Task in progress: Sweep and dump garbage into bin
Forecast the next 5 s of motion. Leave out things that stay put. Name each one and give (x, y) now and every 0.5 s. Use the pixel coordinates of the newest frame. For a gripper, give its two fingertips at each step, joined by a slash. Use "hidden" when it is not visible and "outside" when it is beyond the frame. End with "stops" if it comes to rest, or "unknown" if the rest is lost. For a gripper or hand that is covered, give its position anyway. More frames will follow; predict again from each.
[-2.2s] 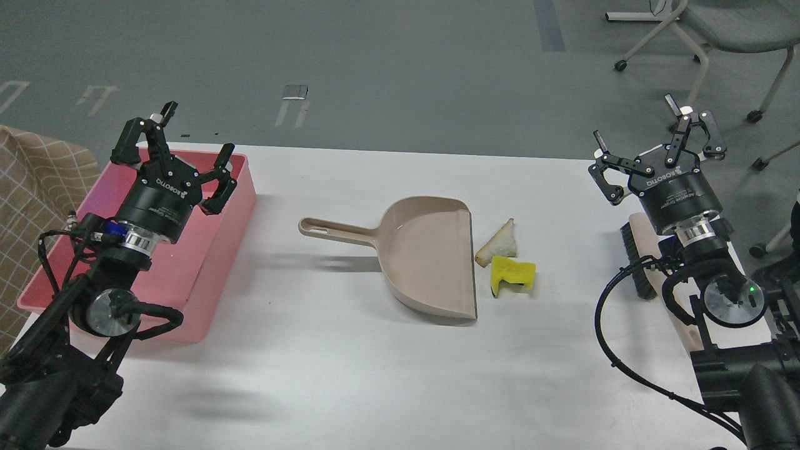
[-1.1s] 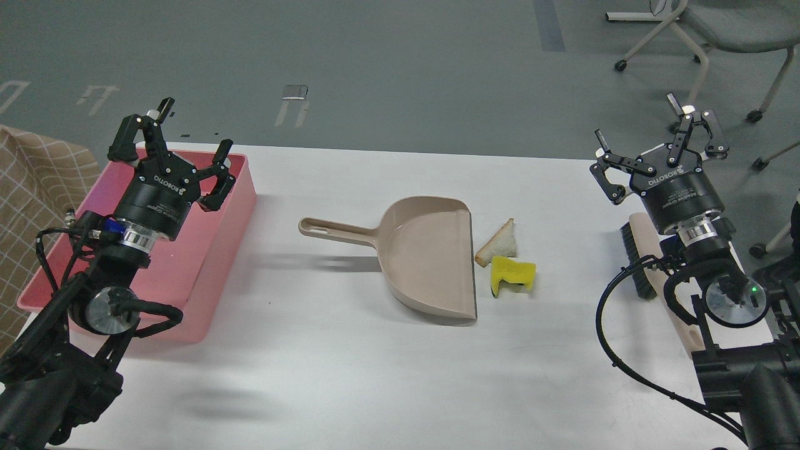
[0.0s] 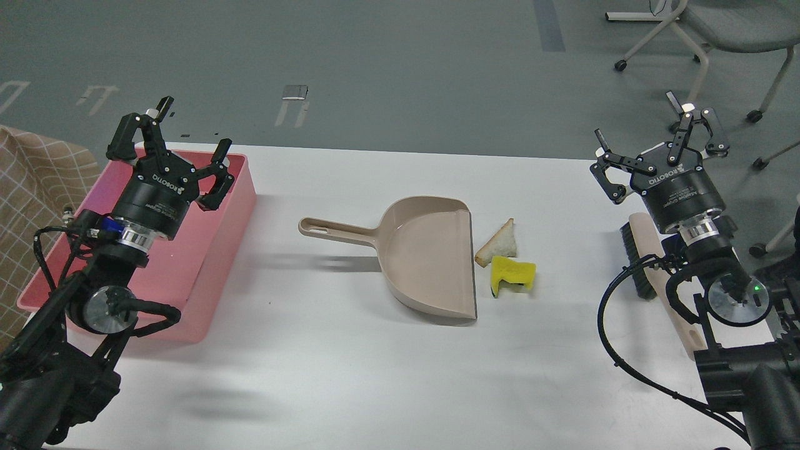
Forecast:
robot's left gripper: (172, 97)/(227, 135) (184, 71)/(224, 117) (210, 120)/(235, 165) (246, 180)/(254, 219) (273, 201)/(274, 234) (281, 211)/(277, 244) (308, 214)/(301, 244) (326, 216)/(315, 245) (329, 213)/(315, 241) (332, 208)/(318, 234) (344, 212)/(331, 233)

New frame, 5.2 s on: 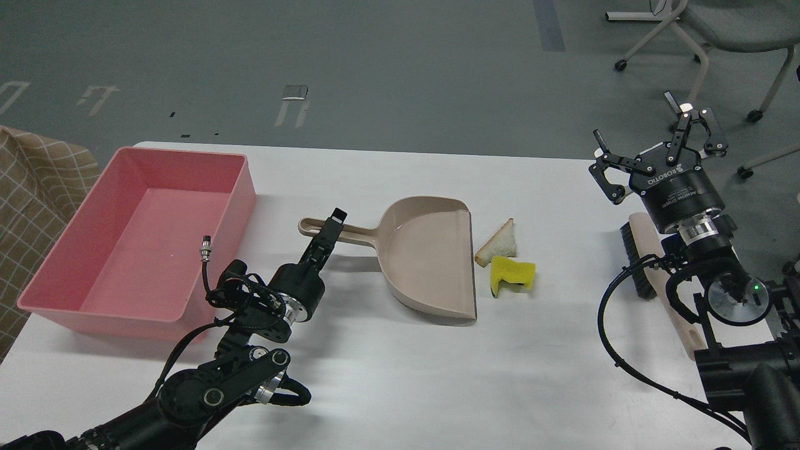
robot's left gripper: (344, 211)/(332, 231) (343, 212)/(335, 226) (340, 217)/(338, 220) (339, 219)/(339, 219) (339, 216)/(339, 216) (340, 213)/(340, 213) (339, 213)/(339, 213) (338, 214)/(338, 214) (338, 212)/(338, 212) (346, 222)/(346, 222) (344, 219)/(344, 219)
robot's right gripper: (668, 94)/(602, 128) (668, 95)/(602, 129) (668, 94)/(602, 128) (668, 94)/(602, 128) (668, 94)/(602, 128) (638, 95)/(584, 139) (580, 128)/(560, 182) (611, 138)/(612, 191) (625, 172)/(651, 213) (652, 202)/(694, 231) (653, 230)/(698, 254)

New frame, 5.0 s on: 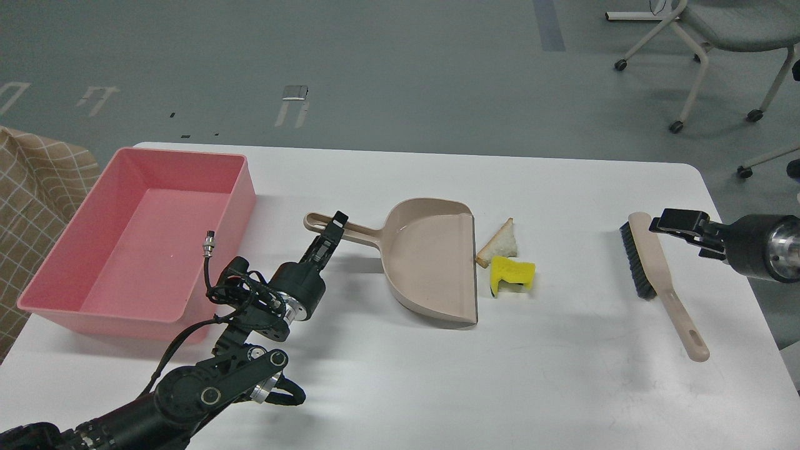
beige hand brush with black bristles: (659, 279) (659, 279) (659, 279) (659, 279) (659, 279) (659, 279) (660, 278) (653, 270) (615, 257) (591, 268) (573, 276)
robot's right gripper: (652, 228)/(697, 253) (664, 260)/(714, 278) (667, 295)/(718, 310) (659, 307)/(702, 320) (652, 310)/(690, 321) (655, 315)/(686, 324) (663, 318)/(675, 321) (663, 312)/(664, 312) (626, 299)/(626, 299) (601, 311)/(601, 311) (584, 316)/(584, 317)

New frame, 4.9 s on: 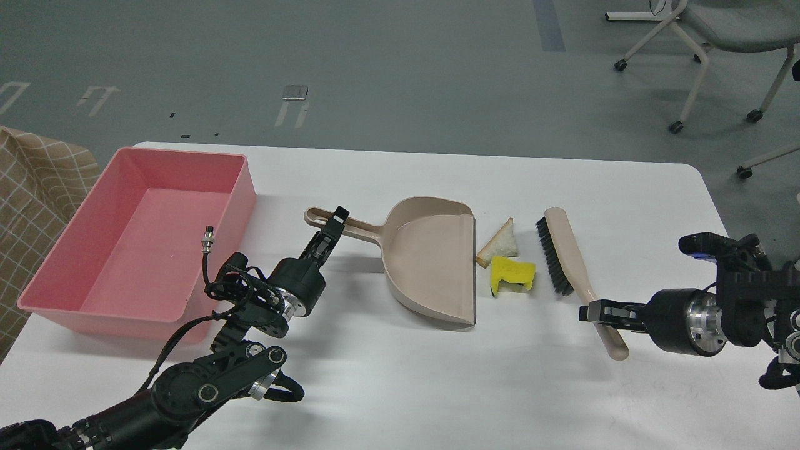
beige dustpan: (420, 254) (421, 252) (421, 252) (421, 252) (421, 251) (421, 250) (420, 249) (422, 239) (416, 205) (381, 171) (345, 141)
beige hand brush with black bristles: (575, 275) (553, 280) (516, 276) (501, 260) (488, 243) (525, 229) (558, 216) (584, 198) (607, 200) (606, 205) (604, 207)
triangular bread slice: (499, 244) (499, 244) (476, 241) (451, 238) (426, 235) (426, 234) (426, 233) (427, 221) (421, 189) (387, 158) (352, 130)
yellow sponge piece: (512, 275) (510, 275) (479, 271) (449, 269) (420, 267) (419, 266) (418, 265) (422, 254) (416, 222) (384, 191) (353, 164)
robot's left gripper: (345, 213)/(345, 213) (347, 211)/(347, 211) (347, 211)/(347, 211) (347, 209)/(347, 209) (346, 209)/(346, 209) (346, 207)/(346, 207) (344, 206)/(344, 206) (344, 197)/(344, 197) (335, 166)/(335, 166) (298, 122)/(298, 122) (258, 103)/(258, 103)
robot's right gripper: (585, 317)/(585, 317) (566, 323)/(567, 323) (523, 320)/(523, 320) (471, 299)/(472, 299) (495, 289)/(496, 290) (530, 264)/(531, 265) (561, 259)/(562, 260) (587, 241)/(588, 241) (607, 243)/(608, 244) (606, 250)/(607, 250) (603, 250)/(604, 251)

